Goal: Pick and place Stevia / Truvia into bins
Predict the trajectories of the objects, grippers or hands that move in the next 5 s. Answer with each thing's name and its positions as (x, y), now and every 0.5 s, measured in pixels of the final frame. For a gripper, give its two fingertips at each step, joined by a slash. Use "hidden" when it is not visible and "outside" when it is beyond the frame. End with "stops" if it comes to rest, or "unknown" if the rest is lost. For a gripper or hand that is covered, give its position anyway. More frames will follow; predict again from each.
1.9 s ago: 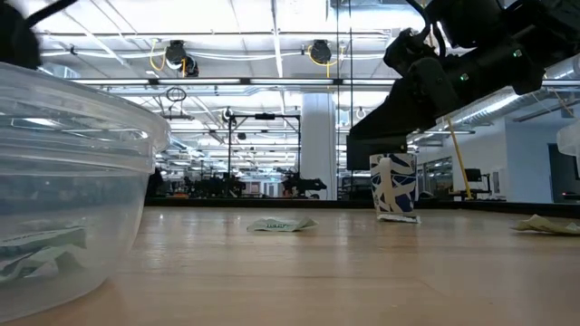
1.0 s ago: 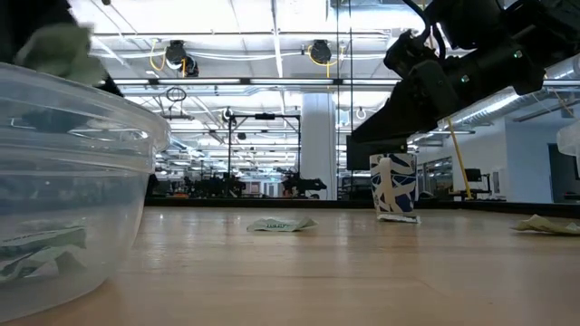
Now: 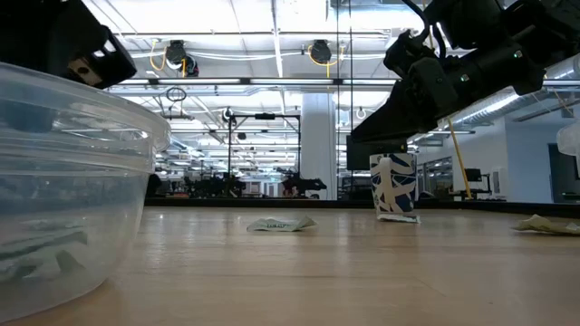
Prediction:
whitish sweetener packet: (399, 218) (399, 218) (399, 218) (396, 218) (376, 218) (374, 218) (456, 141) (557, 38) hidden hidden hidden
robot's left gripper: (27, 115)/outside (108, 46)/(74, 12) (148, 89)/(139, 84) (174, 99)/(168, 97) (180, 103)/(176, 102) (181, 103)/(175, 102) (181, 103)/(176, 102) (189, 100)/(184, 98) (205, 96)/(202, 94) (207, 95)/(204, 93) (211, 93)/(206, 92)
robot's right gripper: (348, 137)/(349, 141) (347, 136)/(348, 140) (371, 174)/(370, 175) (380, 212)/(381, 206) (385, 250)/(387, 241) (368, 235)/(369, 234) (359, 120)/(359, 120) (553, 20)/(553, 20) outside outside outside

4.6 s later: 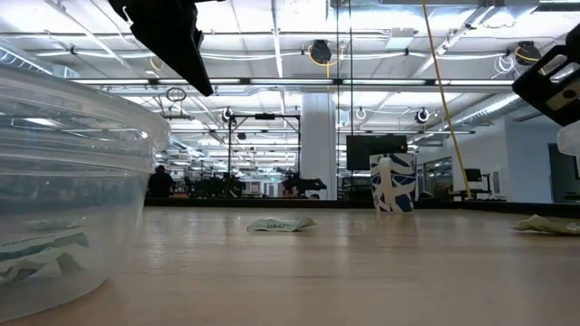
yellowish-green sweetener packet: (547, 225) (547, 225) (547, 225) (547, 226) (547, 227) (547, 228) (546, 196) hidden hidden hidden hidden
robot's left gripper: (208, 94)/(206, 91) (211, 93)/(206, 93) (195, 102)/(190, 102) stops
robot's right gripper: outside outside (533, 167)/(522, 173) (531, 215)/(514, 217) (530, 221)/(516, 222) (529, 241)/(525, 241) (518, 200)/(517, 200) outside outside outside outside

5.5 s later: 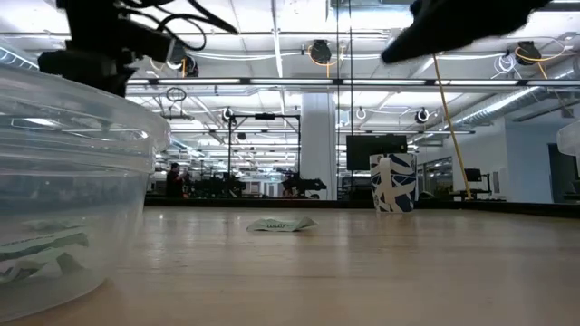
pale green sweetener packet: (50, 225) (50, 225) (52, 224) (62, 223) (64, 207) (70, 132) (75, 58) (78, 13) hidden (91, 3) (153, 12)
robot's left gripper: (116, 117)/(108, 123) (59, 211)/(46, 206) (68, 216)/(58, 210) (74, 219)/(67, 212) (78, 220)/(73, 216) (99, 203)/(99, 202) (162, 36)/(162, 35) outside outside outside outside
robot's right gripper: (384, 53)/(379, 57) (360, 120)/(359, 120) (352, 119)/(351, 118) (344, 104)/(343, 104) (342, 106)/(341, 106) (341, 108)/(339, 107) (340, 108)/(339, 107) (339, 106)/(338, 106) (339, 105)/(339, 106) (335, 110)/(335, 110) (332, 113)/(331, 114)

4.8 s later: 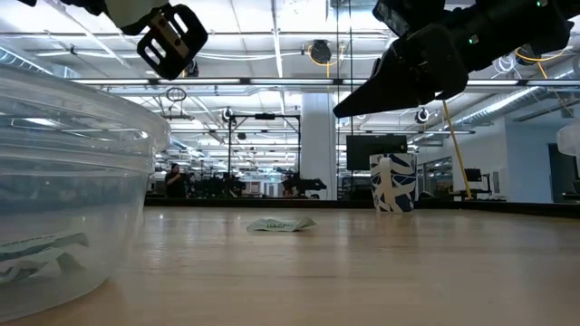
pale green sweetener packet: (134, 5) (181, 23) (228, 41) (221, 37) (107, 38) (26, 129) (41, 201) (38, 194) stops
robot's left gripper: outside outside (242, 16)/(242, 15) (276, 45)/(276, 45) outside (64, 108)/(60, 106) (106, 129)/(76, 108) outside outside (236, 24)/(230, 14) (234, 33)/(228, 25)
robot's right gripper: (331, 114)/(331, 114) (362, 91)/(353, 96) (412, 43)/(396, 55) (389, 78)/(376, 83) (393, 91)/(381, 98) (389, 84)/(379, 92) (384, 98)/(373, 103) (341, 106)/(334, 109) (322, 139)/(309, 141) (295, 188)/(278, 183) (297, 236)/(281, 227)

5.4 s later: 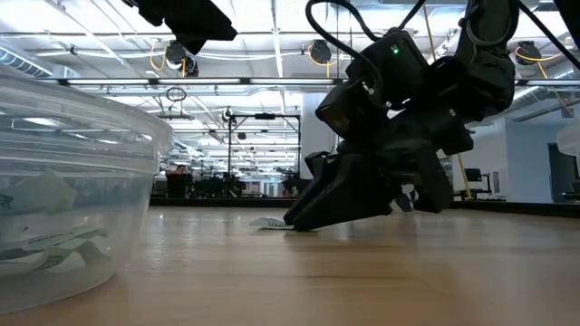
pale green sweetener packet: (283, 224) (294, 156) hidden hidden hidden hidden hidden hidden hidden hidden hidden
robot's left gripper: (232, 35)/(226, 26) (231, 36)/(225, 27) (231, 37)/(225, 28) (231, 37)/(225, 28) (234, 35)/(229, 26) (238, 51)/(238, 48) (158, 17)/(157, 10) (132, 31)/(129, 22) (140, 52)/(137, 44) (144, 68)/(142, 60) (149, 81)/(148, 73)
robot's right gripper: (289, 233)/(283, 229) (286, 154)/(286, 154) outside outside outside (456, 8)/(442, 31) (458, 22)/(451, 31) (508, 13)/(497, 22) (477, 49)/(472, 55) (464, 40)/(460, 44) (454, 60)/(451, 63)

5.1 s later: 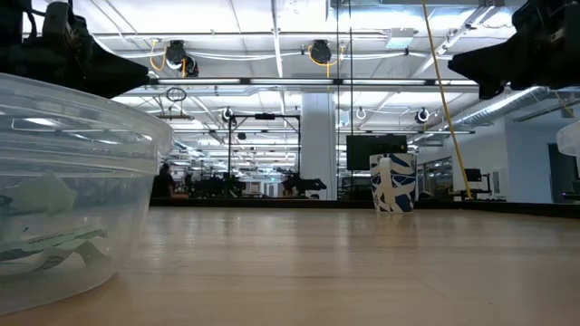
robot's right gripper: (455, 61)/(451, 65) (456, 81)/(452, 84) (457, 97)/(452, 101) stops

